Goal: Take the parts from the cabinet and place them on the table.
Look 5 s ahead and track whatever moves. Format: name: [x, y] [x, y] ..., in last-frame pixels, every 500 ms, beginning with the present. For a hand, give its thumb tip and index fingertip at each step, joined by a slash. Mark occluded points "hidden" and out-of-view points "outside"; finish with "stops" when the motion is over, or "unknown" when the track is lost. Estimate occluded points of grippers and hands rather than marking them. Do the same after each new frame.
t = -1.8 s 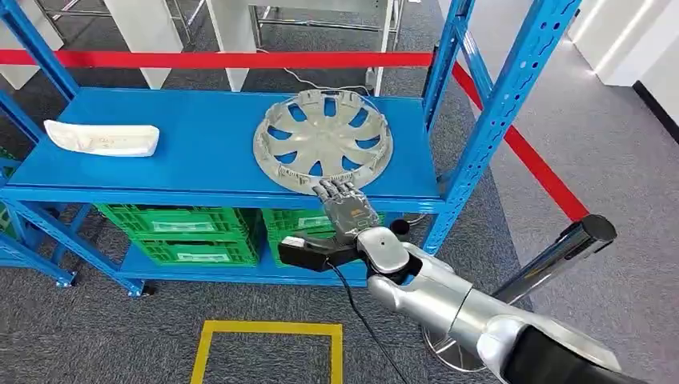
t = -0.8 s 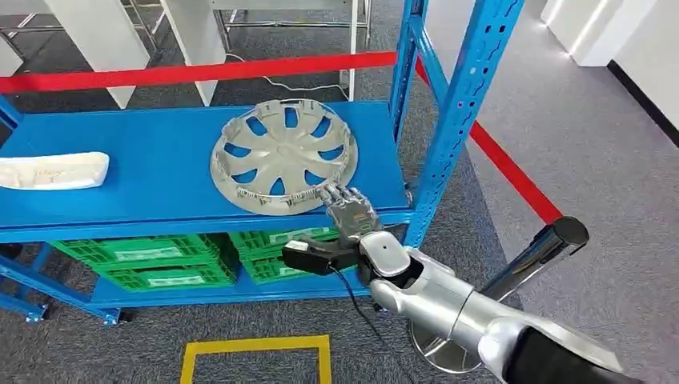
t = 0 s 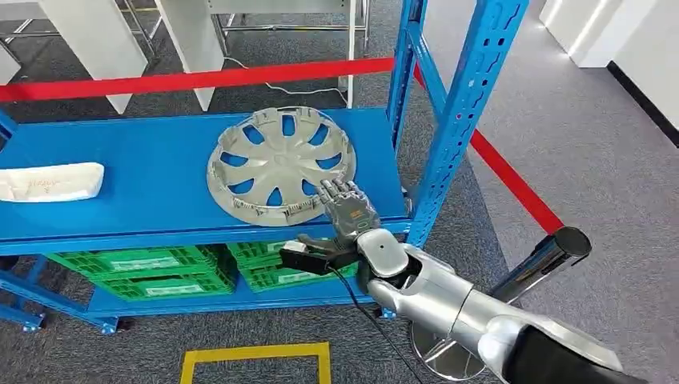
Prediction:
grey plastic hubcap: [281, 167] [295, 167] [295, 167] [295, 168] [298, 173] [277, 182] [296, 187] [293, 189] [289, 192] stops
five-fingered robot hand: [298, 237]/[318, 188] [296, 239]/[313, 189] [295, 241]/[310, 191] [297, 245]/[311, 194] [300, 249]/[314, 199] [300, 251]/[317, 203] [301, 254]/[316, 204] [305, 256]/[318, 205] [308, 258]/[319, 207] [313, 264]/[323, 212] [319, 271]/[329, 226]

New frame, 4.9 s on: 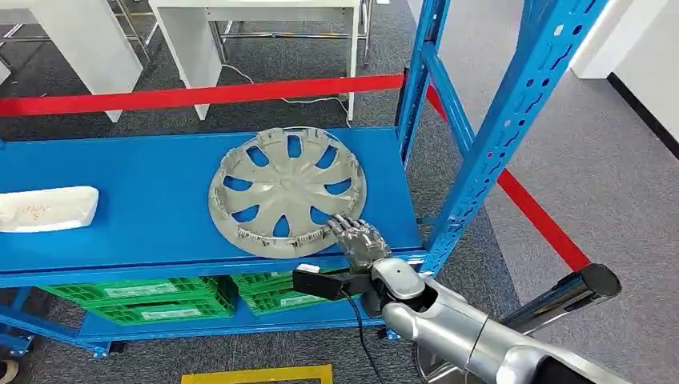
grey plastic hubcap: [287, 193] [298, 203] [301, 207] [298, 210] [293, 226] [288, 242] [287, 245] [287, 245] [280, 247] [271, 250] [262, 252]
five-fingered robot hand: [318, 272]/[329, 222] [323, 269]/[328, 238] [323, 267]/[330, 239] [323, 250]/[333, 230] [349, 223]/[352, 202] [375, 196]/[371, 173] [361, 200]/[391, 143] [346, 217]/[372, 171] [328, 234]/[350, 191] [310, 251]/[328, 206] [292, 268]/[307, 222]

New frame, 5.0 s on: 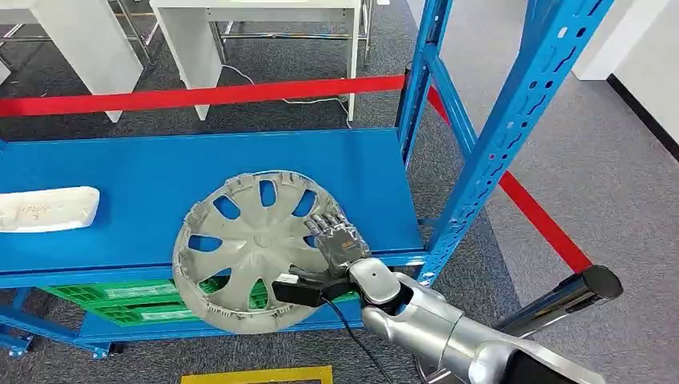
five-fingered robot hand: [292, 268]/[307, 222] [308, 258]/[328, 213] [329, 244]/[353, 200] [340, 238]/[364, 195] [344, 233]/[369, 189] [321, 229]/[345, 184] [299, 226]/[322, 178] [284, 226]/[304, 178] [281, 232]/[297, 186] [278, 238]/[289, 193] [259, 254]/[269, 209]

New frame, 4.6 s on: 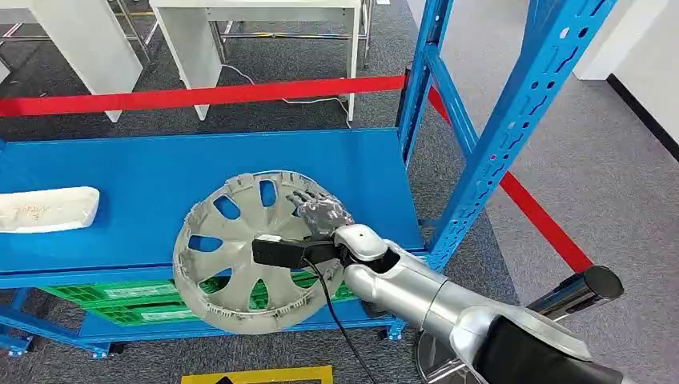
five-fingered robot hand: [276, 239]/[287, 196] [255, 258]/[264, 212] [227, 291]/[231, 243] [221, 294]/[224, 244] [204, 287]/[213, 233] [243, 260]/[259, 212] [262, 262]/[279, 220] [272, 266]/[287, 223] [276, 269]/[291, 226] [274, 272]/[286, 228] [268, 275]/[278, 229]

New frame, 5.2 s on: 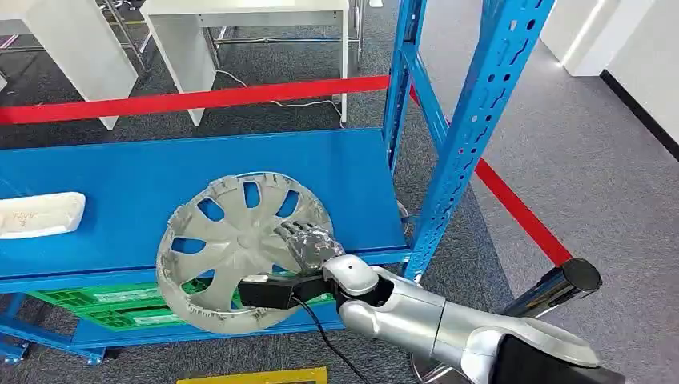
grey plastic hubcap: [245, 254] [266, 227] [259, 209] [270, 204] stops

